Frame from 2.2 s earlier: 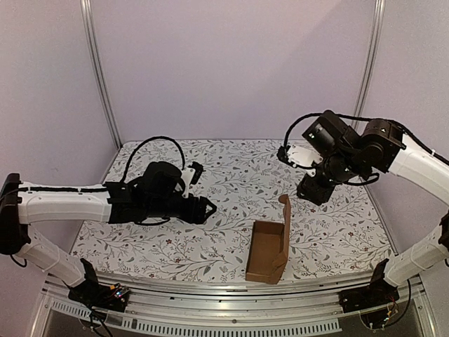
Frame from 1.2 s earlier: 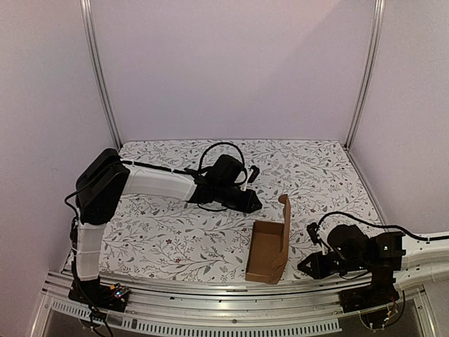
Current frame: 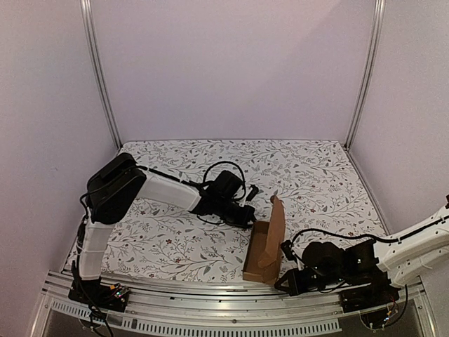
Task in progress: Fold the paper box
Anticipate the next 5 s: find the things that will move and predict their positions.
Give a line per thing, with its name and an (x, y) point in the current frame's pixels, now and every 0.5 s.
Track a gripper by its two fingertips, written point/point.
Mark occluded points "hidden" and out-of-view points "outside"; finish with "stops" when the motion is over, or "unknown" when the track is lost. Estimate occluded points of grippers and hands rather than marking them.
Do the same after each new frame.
brown cardboard box: (265, 246) (263, 246) (261, 244) (238, 242) (230, 242) (229, 242) (229, 242) (228, 241) (225, 236) (225, 222) (229, 222)
robot's left gripper: (256, 224)/(256, 224) (249, 225)/(249, 225) (234, 224)/(234, 224) (209, 228)/(209, 228) (178, 220)/(178, 220) (188, 219)/(188, 219) (204, 217)/(204, 217) (202, 229)/(202, 229) (199, 233)/(199, 233) (197, 235)/(197, 235) (192, 234)/(193, 234)
robot's right gripper: (275, 286)/(276, 286) (276, 274)/(276, 274) (280, 242)/(280, 242) (245, 222)/(245, 222) (249, 217)/(249, 217) (281, 244)/(281, 244) (267, 265)/(267, 265) (251, 272)/(251, 272) (252, 261)/(252, 261) (256, 234)/(256, 234) (263, 229)/(263, 229)

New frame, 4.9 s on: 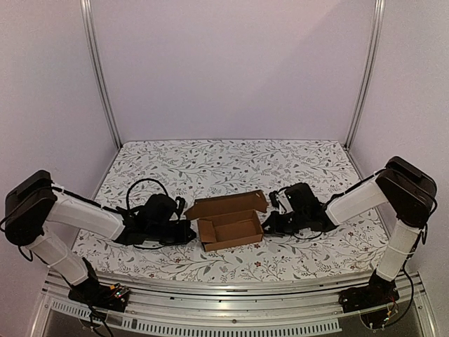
brown cardboard box: (229, 222) (229, 222) (229, 222) (229, 222) (229, 221) (229, 221) (228, 219) (229, 219) (232, 219) (235, 224) (238, 226)
robot's left gripper: (195, 235)/(195, 235) (178, 228)/(179, 228) (171, 219)/(184, 222) (178, 208)/(191, 215) (180, 211)/(190, 217) (183, 212)/(189, 215) (189, 214)/(189, 214) (195, 214)/(195, 214) (204, 220)/(204, 220) (206, 227)/(206, 227) (209, 229)/(209, 229)
robot's right gripper: (261, 229)/(261, 229) (280, 225)/(285, 225) (280, 212)/(292, 204) (273, 212)/(282, 199) (265, 207)/(271, 197) (264, 205)/(266, 202) (263, 205)/(263, 205) (257, 208)/(257, 208) (257, 211)/(257, 210) (258, 220)/(258, 220) (261, 223)/(269, 217)

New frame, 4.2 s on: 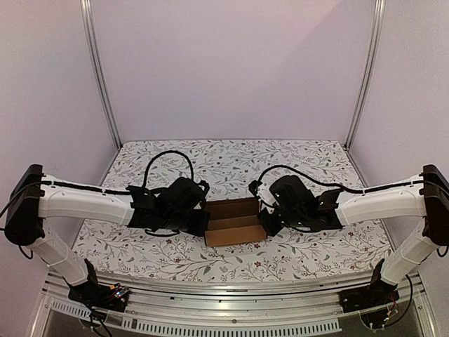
brown cardboard box: (234, 223) (236, 225) (239, 228) (241, 230) (243, 233) (244, 235) (245, 237) (245, 241) stops
robot's left gripper: (206, 224)/(206, 224) (208, 228)/(208, 228) (210, 229)/(210, 229) (210, 229)/(210, 229) (212, 233)/(212, 233) (209, 238)/(216, 240) (205, 245)/(222, 251) (198, 249)/(219, 259) (201, 236)/(217, 243) (197, 227)/(210, 230) (210, 230)/(221, 234)
robot's right gripper: (258, 217)/(258, 217) (257, 225)/(262, 221) (264, 219)/(273, 212) (272, 199)/(283, 190) (247, 193)/(252, 189) (244, 204)/(245, 203) (244, 211)/(244, 211) (248, 223)/(248, 223) (247, 223)/(247, 223) (251, 219)/(251, 219) (265, 224)/(265, 224)

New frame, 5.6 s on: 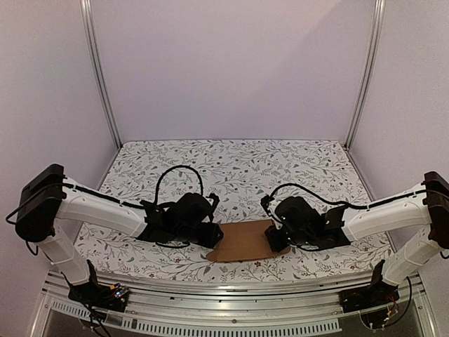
robot's left gripper: (214, 234)/(222, 236) (214, 234)/(222, 236) (215, 234)/(223, 236) (216, 234)/(223, 236) (216, 234)/(223, 236) (216, 234)/(223, 236) (215, 234)/(222, 236) (206, 235)/(218, 238) (205, 241)/(222, 242) (217, 253)/(232, 243) (225, 252)/(232, 239)
robot's right gripper: (266, 234)/(266, 234) (268, 236)/(274, 233) (282, 235)/(292, 224) (280, 236)/(292, 220) (276, 235)/(289, 229) (273, 236)/(282, 235) (274, 235)/(276, 235) (276, 234)/(277, 234) stops

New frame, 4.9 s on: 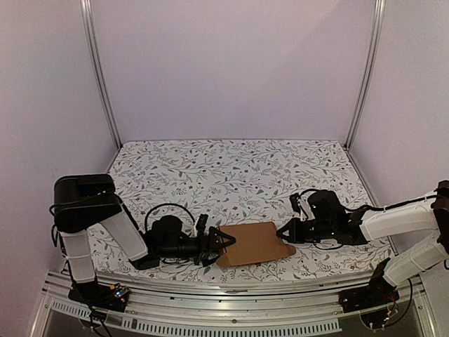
brown cardboard box: (252, 244) (252, 245) (251, 246) (249, 245) (241, 240) (233, 222) (225, 216) (222, 217) (222, 217) (219, 216) (217, 215)
robot's left gripper: (226, 252)/(234, 239) (226, 247)/(230, 239) (226, 248)/(230, 240) (224, 246)/(228, 238) (216, 244)/(218, 235) (207, 229)/(210, 218) (197, 219)/(200, 208) (199, 223)/(200, 211) (197, 223)/(198, 211) (195, 223)/(195, 211) (193, 222)/(193, 209)
robot's right gripper: (278, 234)/(278, 234) (278, 234)/(278, 234) (278, 235)/(281, 236) (282, 222)/(298, 216) (276, 230)/(289, 202) (282, 227)/(291, 190) (274, 215)/(282, 175) (259, 243)/(260, 204) (236, 249)/(236, 215) (226, 238)/(227, 214) (222, 228)/(224, 210)

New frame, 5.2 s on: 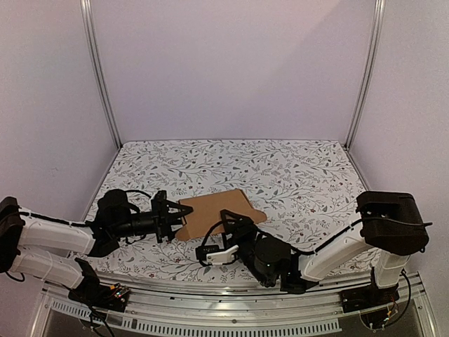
brown cardboard box: (217, 215) (215, 214) (229, 216) (249, 222) (252, 240) (248, 239) (244, 237) (244, 237) (241, 237) stops
robot's left gripper: (192, 222)/(192, 210) (191, 222)/(191, 209) (185, 221)/(189, 203) (177, 212)/(187, 204) (186, 218)/(194, 218) (199, 225)/(206, 228) (204, 226)/(209, 228) (209, 227)/(209, 227) stops
robot's right gripper: (222, 226)/(222, 211) (221, 222)/(222, 211) (235, 224)/(234, 209) (263, 226)/(260, 208) (259, 247)/(256, 233) (252, 246)/(251, 232) (247, 243)/(247, 229) (248, 243)/(248, 229) (245, 242)/(246, 228) stops

